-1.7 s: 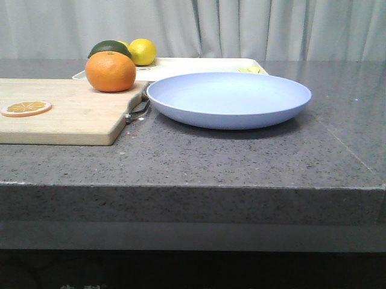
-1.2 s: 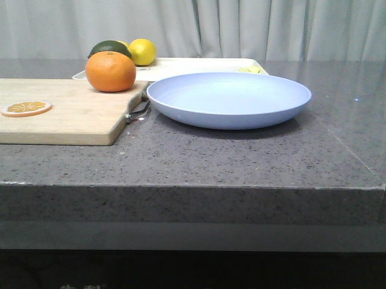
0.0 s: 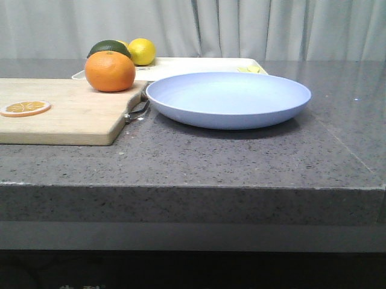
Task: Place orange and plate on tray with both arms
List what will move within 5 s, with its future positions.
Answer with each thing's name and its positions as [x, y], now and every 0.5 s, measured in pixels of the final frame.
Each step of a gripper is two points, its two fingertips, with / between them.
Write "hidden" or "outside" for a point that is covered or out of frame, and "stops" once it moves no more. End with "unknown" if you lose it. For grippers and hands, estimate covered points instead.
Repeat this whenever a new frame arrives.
whole orange: [110, 71] [110, 71] [110, 71] [110, 71] [110, 71] [110, 71] [110, 71] [109, 71] [109, 63] [180, 44] [236, 66]
robot's left gripper: outside outside outside outside outside [96, 7]/[134, 1] [106, 49]/[142, 46] [108, 58]/[143, 56] [111, 50]/[140, 49] outside [244, 47]/[281, 46]

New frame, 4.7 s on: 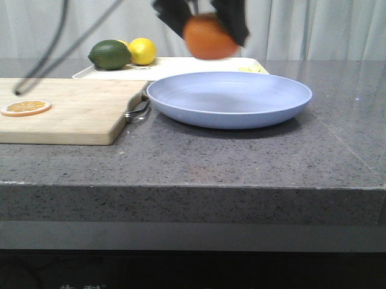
whole orange: [210, 37] [235, 71] [232, 84] [232, 87] [232, 87] [232, 87] [232, 87] [232, 87] [232, 87] [231, 87] [224, 86]
light blue plate: [229, 100] [229, 100] [229, 100] [229, 100] [229, 100] [229, 100] [229, 100] [229, 100] [229, 100] [228, 100] [221, 100]
robot's left gripper: [212, 12]/[248, 8] [242, 60]/[278, 60] [240, 34]/[283, 33] [235, 8]/[260, 7] outside outside outside stops
robot's right gripper: outside outside outside outside outside outside outside outside [320, 45]/[368, 51] [279, 89]/[308, 94] [289, 91]/[293, 91]

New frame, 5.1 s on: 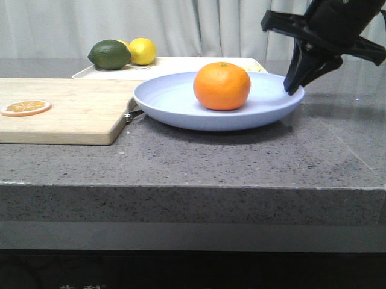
whole orange: [222, 86] [196, 44] [171, 24] [173, 44] [177, 52] [178, 58] stops
light blue plate: [219, 101] [194, 58] [168, 36] [170, 52] [175, 59] [176, 66] stops
robot's right gripper: [289, 87]/[292, 88] [258, 31]/[261, 33] [225, 32]/[227, 34] [223, 49]/[226, 51] [226, 58]/[228, 60] [226, 52]/[234, 59] [245, 4]/[250, 8] outside outside outside outside

